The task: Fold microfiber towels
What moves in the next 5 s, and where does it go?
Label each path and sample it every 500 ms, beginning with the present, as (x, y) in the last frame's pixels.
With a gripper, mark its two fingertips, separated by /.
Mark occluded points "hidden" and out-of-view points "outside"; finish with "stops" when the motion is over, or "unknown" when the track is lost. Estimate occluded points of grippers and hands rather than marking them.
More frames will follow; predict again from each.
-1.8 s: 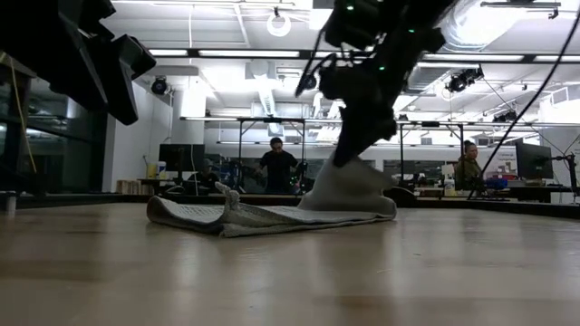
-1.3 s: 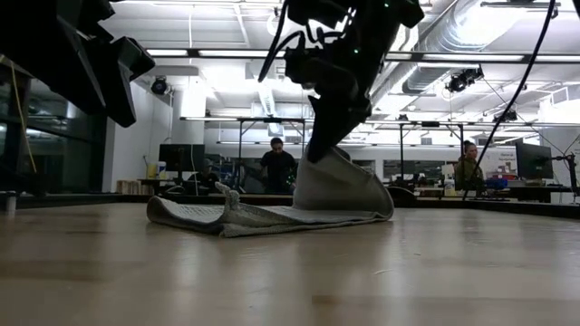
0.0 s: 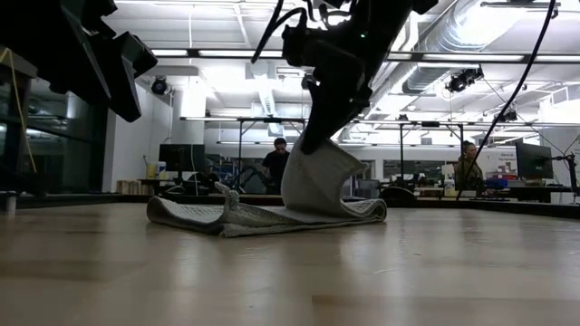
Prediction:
gray microfiber towel: (277, 203) (273, 204) (269, 205) (264, 205) (260, 204) (258, 203) (257, 203) (256, 208) stops
robot's right gripper: (307, 149)/(307, 149) (299, 146)/(299, 146) (286, 151)/(286, 151) (269, 163)/(270, 163) (258, 154)/(258, 154) (243, 137)/(244, 140) (242, 137)/(245, 143) (231, 124)/(237, 138) (270, 166)/(276, 171) (296, 180)/(300, 181) (301, 181)/(302, 182)

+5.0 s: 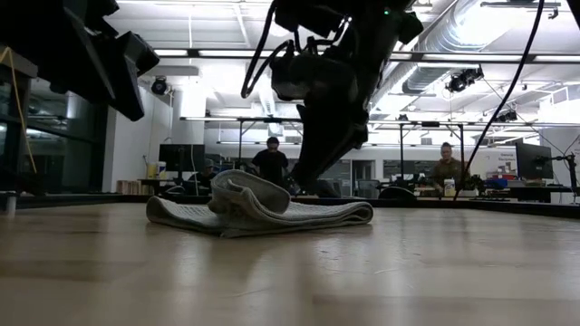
gray microfiber towel: (256, 210) (256, 210) (256, 210) (256, 210) (256, 211) (256, 212) (254, 212) (252, 211) (247, 210) (240, 209) (240, 209)
robot's left gripper: (146, 96)/(120, 82) (213, 110)/(199, 101) (275, 133)/(271, 127) (296, 156)/(294, 161) (284, 167)/(282, 173) (272, 176)/(269, 180) (255, 181)/(254, 182) (229, 155)/(229, 155) (182, 156)/(181, 157) (181, 153)/(173, 159) (169, 146)/(158, 153)
robot's right gripper: (301, 181)/(302, 182) (417, 134)/(417, 135) (477, 96)/(477, 98) (502, 81)/(501, 83) (523, 69)/(522, 72) (521, 67)/(520, 70) (521, 67)/(520, 70) (512, 65)/(511, 68) (510, 58)/(509, 62) stops

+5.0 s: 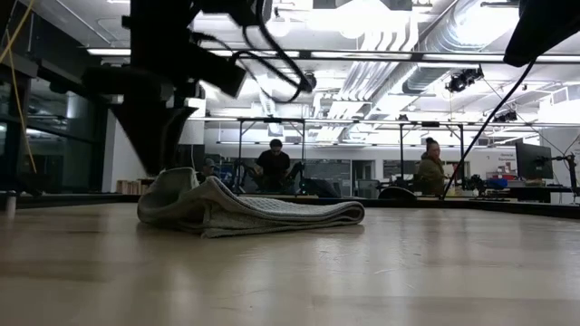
robot's left gripper: (169, 146)/(158, 153) (251, 118)/(246, 120) (224, 162)/(218, 169) (183, 172)/(176, 182) (162, 169)/(150, 179) (188, 139)/(184, 146) (181, 131)/(175, 126) (198, 128)/(195, 125) (169, 155)/(169, 155) (157, 169)/(157, 169) (166, 172)/(166, 172)
robot's right gripper: (511, 58)/(509, 61) (507, 56)/(506, 60) (516, 53)/(515, 56) (516, 51)/(515, 55) (516, 51)/(515, 55) (514, 47)/(512, 52) (507, 44)/(506, 49) (503, 42)/(501, 47) (446, 110)/(447, 112) (361, 141)/(363, 143) (338, 157)/(340, 159)

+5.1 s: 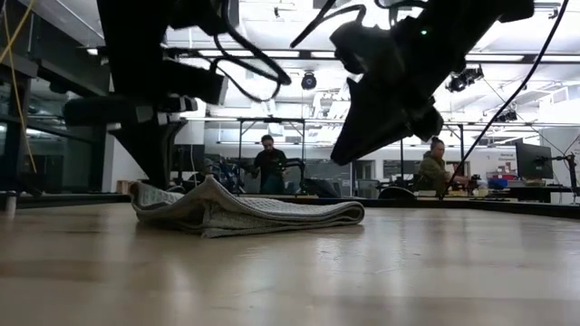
gray microfiber towel: (240, 212) (240, 212) (240, 212) (245, 213) (253, 215) (272, 215) (278, 215) stops
robot's left gripper: (166, 167)/(166, 167) (189, 136)/(189, 136) (163, 183)/(163, 183) (161, 197)/(161, 197) (164, 200)/(164, 200) (198, 211)/(198, 211) (213, 204)/(213, 204) (226, 173)/(226, 173) (221, 139)/(221, 139) (215, 143)/(215, 143) (217, 133)/(217, 133)
robot's right gripper: (335, 159)/(337, 160) (307, 189)/(310, 190) (307, 195)/(310, 196) (323, 206)/(325, 207) (340, 214)/(343, 215) (335, 212)/(337, 212) (326, 208)/(328, 208) (322, 200)/(324, 200) (341, 175)/(342, 175) (343, 183)/(344, 183) (339, 170)/(340, 172)

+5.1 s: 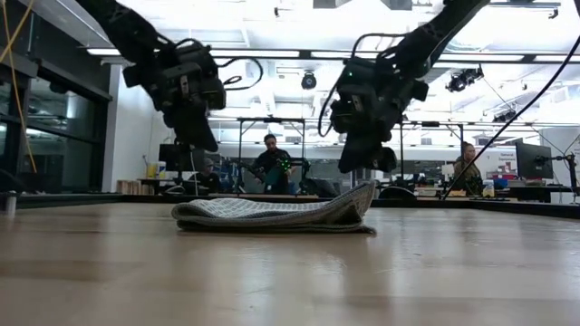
robot's left gripper: (216, 134)/(216, 134) (186, 162)/(186, 162) (205, 155)/(205, 155) (210, 160)/(210, 153) (204, 181)/(206, 165) (209, 190)/(211, 174) (212, 189)/(214, 172) (219, 185)/(220, 169) (217, 190)/(221, 175) (232, 201)/(236, 178) (216, 208)/(222, 182)
robot's right gripper: (339, 166)/(340, 168) (335, 169)/(336, 171) (343, 174)/(344, 176) (340, 174)/(346, 182) (337, 194)/(345, 205) (329, 192)/(337, 204) (324, 201)/(332, 215) stops

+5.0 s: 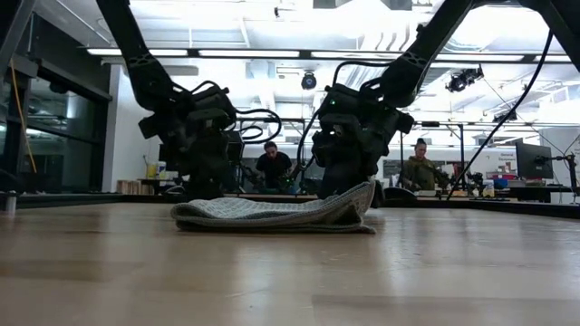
gray microfiber towel: (278, 215) (278, 215) (278, 216) (278, 216) (278, 216) (278, 215) (278, 215) (275, 214) (267, 209) (266, 201) (262, 195)
robot's left gripper: (216, 208)/(222, 182) (213, 207)/(217, 192) (215, 208)/(217, 198) (215, 208)/(217, 198) (216, 204)/(217, 202) (218, 205)/(218, 204) (222, 202)/(222, 202) (216, 189)/(216, 189) (209, 174)/(209, 174) (201, 153)/(201, 153) (179, 141)/(179, 141)
robot's right gripper: (321, 198)/(329, 213) (322, 198)/(329, 213) (324, 200)/(330, 211) (325, 202)/(329, 210) (329, 207)/(330, 208) (329, 210)/(329, 211) (331, 207)/(331, 207) (335, 206)/(335, 206) (338, 193)/(338, 192) (352, 178)/(352, 178) (352, 162)/(351, 161)

